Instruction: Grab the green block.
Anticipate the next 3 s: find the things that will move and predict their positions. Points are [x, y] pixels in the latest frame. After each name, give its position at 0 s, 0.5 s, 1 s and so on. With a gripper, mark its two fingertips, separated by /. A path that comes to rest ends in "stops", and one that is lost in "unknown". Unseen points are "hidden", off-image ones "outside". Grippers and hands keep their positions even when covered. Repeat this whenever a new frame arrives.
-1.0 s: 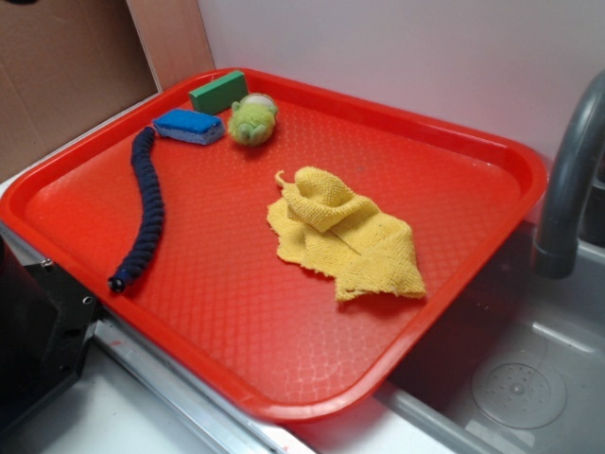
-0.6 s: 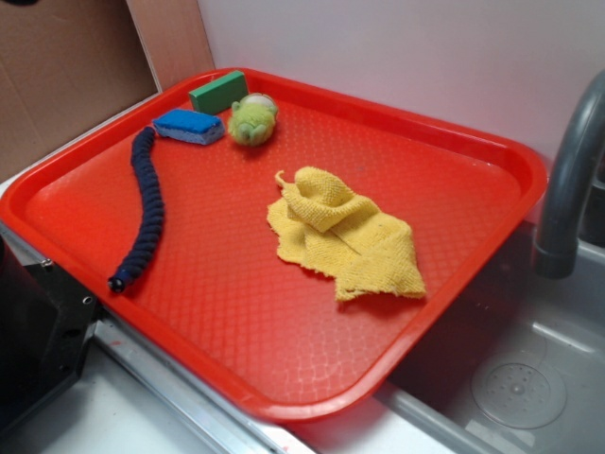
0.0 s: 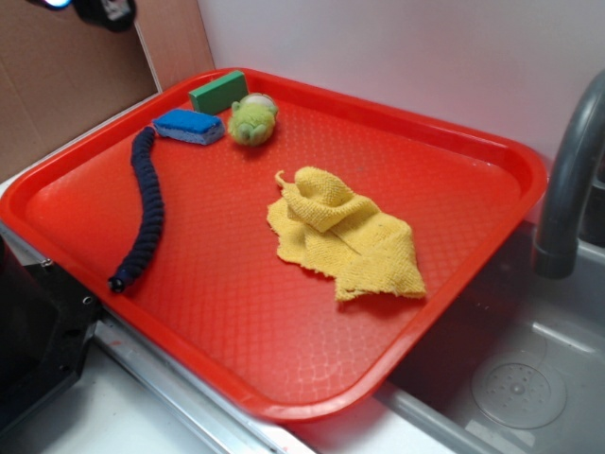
green block: [219, 94] [219, 94] [219, 94] [218, 93] [217, 93] [212, 82] [187, 27]
robot's right gripper: [63, 10]/[114, 26] [119, 41]/[164, 60] [159, 66]/[201, 87] [181, 79]/[221, 96] [196, 91]/[231, 109] [204, 97]/[224, 108] [181, 47]/[208, 55]

